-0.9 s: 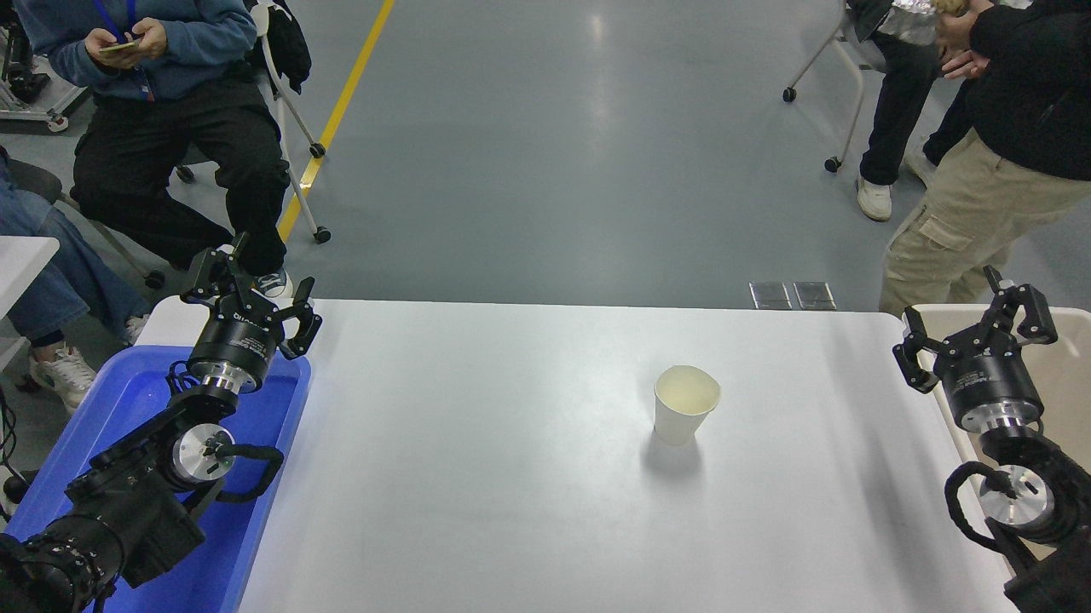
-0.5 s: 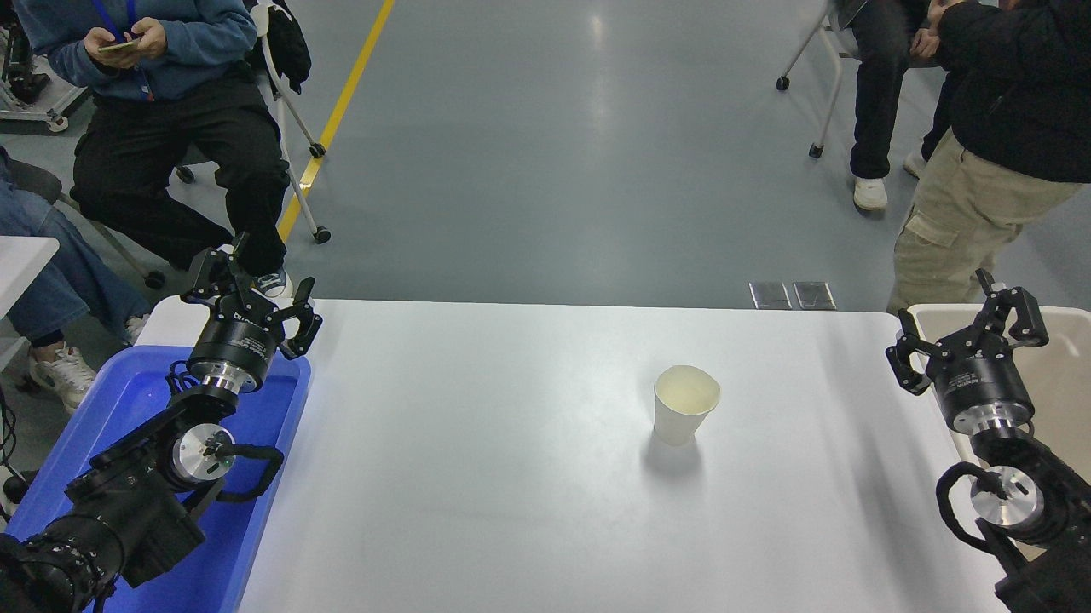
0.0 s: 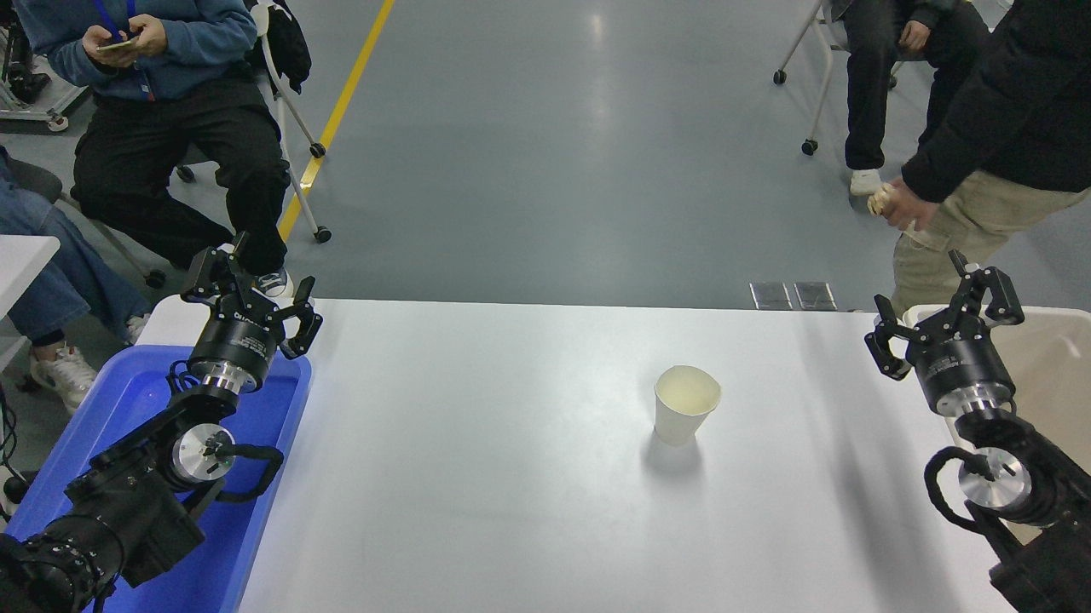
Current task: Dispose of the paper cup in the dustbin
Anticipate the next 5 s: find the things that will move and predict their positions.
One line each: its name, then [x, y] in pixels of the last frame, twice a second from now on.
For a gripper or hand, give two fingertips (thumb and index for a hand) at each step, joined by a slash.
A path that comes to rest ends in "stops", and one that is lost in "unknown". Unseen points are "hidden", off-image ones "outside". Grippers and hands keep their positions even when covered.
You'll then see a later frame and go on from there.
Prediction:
white paper cup: [685, 404] [685, 404] [685, 404] [685, 404] [684, 404] [681, 405] [670, 389] [684, 343] [728, 282] [823, 252] [995, 286]
left hand of person in blue top: [107, 36]/[128, 53] [106, 35]/[127, 53] [114, 34]/[129, 50] [111, 19]/[125, 35] [112, 3]/[120, 10] outside outside outside outside outside outside
left hand of person in khaki trousers: [880, 192]/[883, 215] [868, 147]/[874, 166] [875, 108]/[879, 128] [880, 92]/[885, 111] [796, 35]/[804, 50] [797, 10]/[806, 22] [829, 9]/[837, 24] outside outside outside outside
right hand of person in khaki trousers: outside outside outside outside outside outside outside [903, 2]/[895, 15] outside outside [1024, 172]/[1015, 194]
hand of seated person in grey jacket: [905, 34]/[905, 48] [907, 34]/[905, 48] outside outside outside outside outside outside [977, 22]/[997, 37] [973, 30]/[992, 41] [953, 20]/[972, 32]
robot's right gripper: [950, 238]/[881, 281] [834, 208]/[813, 270] [717, 307]/[757, 330] [668, 367]/[718, 359] [675, 383]/[724, 372] [685, 387]/[685, 387] [683, 382]/[683, 382] [689, 328]/[689, 328] [746, 260]/[746, 260] [839, 232]/[839, 232] [1047, 284]/[1047, 284]

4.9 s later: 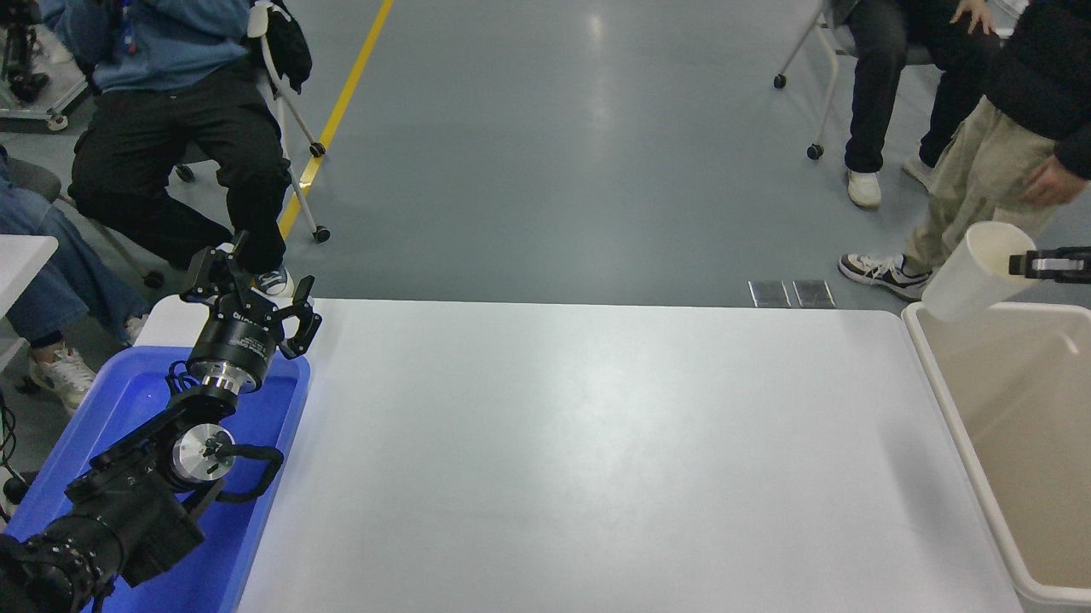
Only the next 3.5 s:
white paper cup: [979, 271] [1083, 368] hidden hidden [1040, 475] hidden hidden hidden
left hand of person in khaki trousers: outside outside outside outside [913, 47]/[903, 71] [897, 116]/[903, 141] [910, 160]/[916, 182] [991, 152]/[992, 173]
right hand of person in khaki trousers: [1028, 175]/[1019, 198] [999, 152]/[989, 172] [1013, 148]/[1002, 169] [1031, 154]/[1019, 175] [1061, 201]/[1052, 219] [1064, 236]/[1055, 250] outside outside
hand of seated person in grey jacket: [953, 20]/[972, 32] outside outside [897, 2]/[910, 9] outside outside outside outside
robot's right gripper: [1018, 271]/[1018, 271] outside outside outside outside outside [1046, 285]/[1024, 347] [1010, 219]/[947, 272]

